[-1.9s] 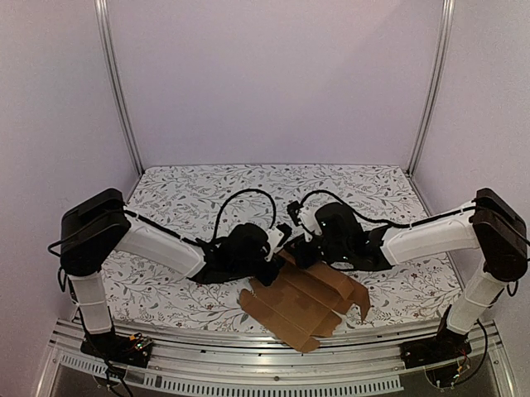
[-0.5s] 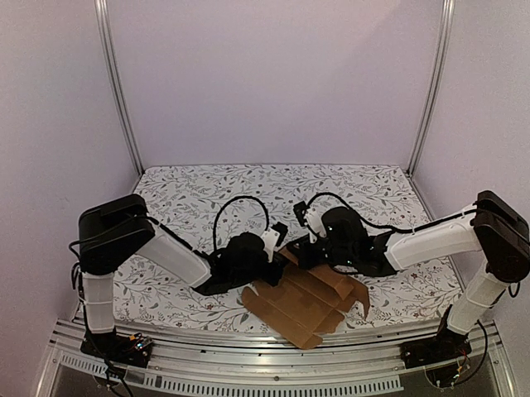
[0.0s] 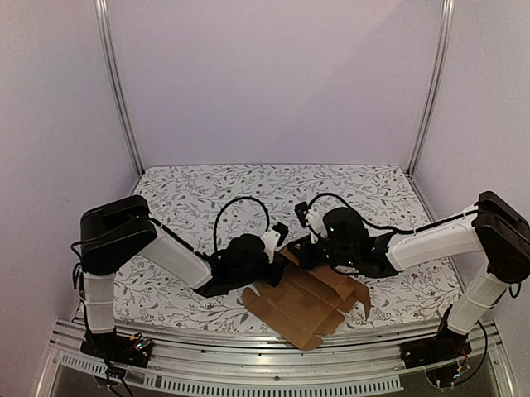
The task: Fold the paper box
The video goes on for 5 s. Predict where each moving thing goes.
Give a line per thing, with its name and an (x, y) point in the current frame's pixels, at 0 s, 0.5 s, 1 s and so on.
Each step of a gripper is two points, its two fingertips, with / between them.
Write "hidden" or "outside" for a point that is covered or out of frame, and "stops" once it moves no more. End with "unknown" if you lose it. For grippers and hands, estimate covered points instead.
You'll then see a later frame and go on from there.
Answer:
brown cardboard box: (305, 295) (304, 296) (303, 296) (307, 294) (302, 289) (295, 282) (289, 280) (284, 279) (284, 278) (285, 277) (283, 273)
robot's left gripper: (287, 257)/(288, 257) (281, 253)/(290, 258) (283, 255)/(289, 259) (288, 257)/(289, 258) (285, 256)/(286, 256) (265, 247)/(266, 248) (252, 253)/(253, 253) (249, 254)/(250, 255) (250, 256)/(251, 256) (254, 258)/(256, 258) (255, 257)/(256, 257)
robot's right gripper: (288, 247)/(288, 247) (290, 249)/(290, 249) (291, 249)/(291, 249) (291, 249)/(291, 249) (292, 250)/(294, 249) (315, 236)/(316, 235) (335, 252)/(335, 252) (332, 253)/(332, 253) (318, 249)/(318, 249) (312, 246)/(312, 246) (314, 238)/(314, 238)

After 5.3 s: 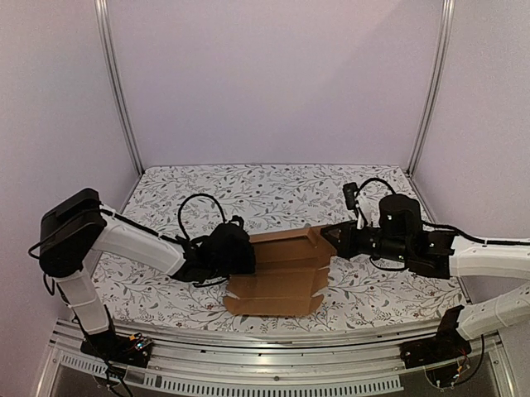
brown cardboard box: (280, 270) (278, 248) (276, 230) (275, 226) (272, 221) (273, 222) (276, 226) (279, 239) (277, 237) (270, 246) (263, 256)
robot's left gripper: (250, 256)/(252, 256) (247, 242)/(248, 241) (252, 230)/(253, 230) (255, 230)/(256, 229) (257, 226)/(257, 225) (256, 227)/(257, 226) (256, 227)/(257, 227) (253, 228)/(254, 228) (253, 226)/(254, 226) (247, 223)/(248, 223) (241, 222)/(242, 223)
robot's right gripper: (322, 231)/(322, 231) (350, 227)/(350, 227) (341, 230)/(341, 230) (322, 209)/(322, 209) (313, 207)/(313, 207) (310, 208)/(310, 208) (307, 210)/(307, 210) (309, 224)/(309, 224) (318, 230)/(318, 230) (343, 247)/(348, 241) (353, 237)/(361, 224)

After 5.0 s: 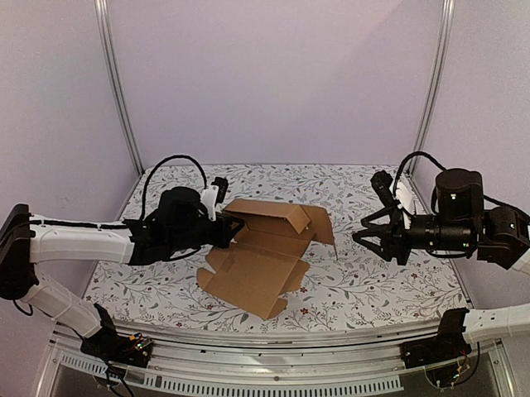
brown cardboard box: (263, 256) (261, 258) (258, 264) (255, 263) (252, 258) (250, 256) (252, 254) stops
robot's left gripper: (241, 222)/(242, 223) (238, 223)/(240, 223) (240, 226)/(241, 227) (235, 226)/(237, 226) (230, 222)/(231, 222) (224, 224)/(226, 225) (222, 225)/(224, 225) (221, 228)/(223, 228) (219, 227)/(221, 228) (218, 228)/(219, 228) (215, 230)/(228, 230)
robot's right gripper: (353, 237)/(361, 224) (330, 249)/(336, 234) (313, 250)/(319, 236) (303, 252)/(310, 239) (293, 250)/(303, 237) (285, 244)/(299, 234) (282, 233)/(297, 223) (279, 231)/(294, 223) (282, 225)/(291, 221) (286, 217)/(287, 217) (284, 216)/(285, 215)

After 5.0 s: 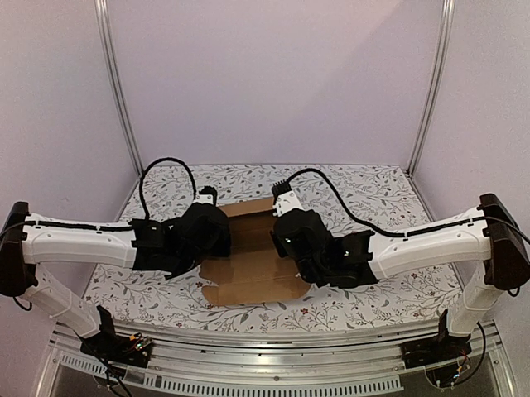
brown cardboard box: (254, 251) (260, 253) (275, 269) (270, 279) (269, 286) stops
robot's left gripper: (215, 230)/(228, 230) (202, 229)/(227, 230) (191, 230)/(215, 235) (213, 226)/(231, 229) (248, 227)/(252, 227) (267, 231)/(267, 231) (270, 236)/(270, 236) stops
robot's right gripper: (284, 216)/(285, 215) (284, 212)/(285, 212) (288, 227)/(288, 227) (274, 237)/(275, 236) (270, 247)/(270, 246) (269, 246)/(269, 246) (268, 252)/(272, 247) (268, 248)/(272, 243) stops

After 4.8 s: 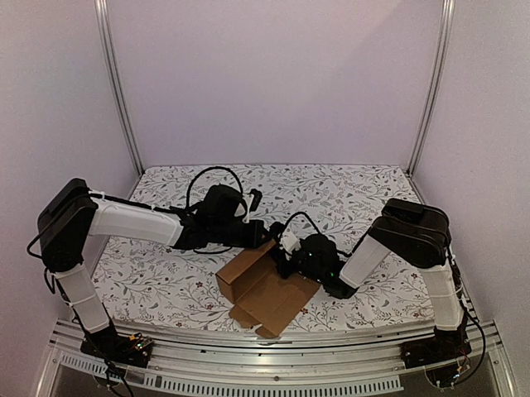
brown cardboard box: (267, 287) (267, 287) (265, 284) (265, 284) (265, 284) (264, 283) (264, 283) (264, 283) (264, 283) (264, 283) (264, 275)
robot's left gripper: (269, 236)/(270, 236) (269, 236)/(270, 236) (269, 238)/(269, 238) (269, 238)/(269, 238) (268, 237)/(268, 237) (257, 235)/(260, 235) (234, 234)/(252, 237) (229, 241)/(248, 245) (228, 243)/(247, 247) stops
robot's right gripper: (266, 248)/(270, 245) (266, 245)/(270, 242) (266, 242)/(269, 240) (267, 240)/(268, 240) (267, 245)/(277, 236) (286, 254)/(301, 240) (311, 263)/(335, 246) (320, 270)/(337, 265) (312, 277)/(322, 276) (309, 278)/(313, 278) (312, 276)/(312, 276)

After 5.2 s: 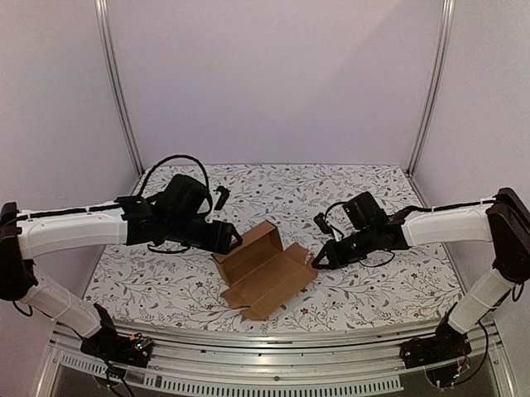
brown cardboard box: (264, 270) (281, 247) (307, 224) (335, 224) (333, 234) (322, 239) (292, 239) (266, 237) stops
robot's left gripper: (221, 238)/(241, 242) (208, 224)/(229, 228) (203, 217)/(224, 221) (203, 217)/(224, 221) (203, 217)/(224, 222) (203, 220)/(223, 225) (203, 223)/(224, 228) (201, 225)/(222, 230) (195, 228)/(215, 230) (205, 221)/(222, 225) (217, 218)/(228, 222)
robot's right gripper: (314, 265)/(314, 265) (325, 238)/(325, 238) (346, 206)/(346, 206) (367, 191)/(367, 191) (349, 198)/(349, 198) (327, 211)/(327, 200) (319, 217)/(317, 198) (309, 216)/(309, 190) (332, 235)/(347, 214) (324, 252)/(340, 236) (322, 254)/(337, 239)

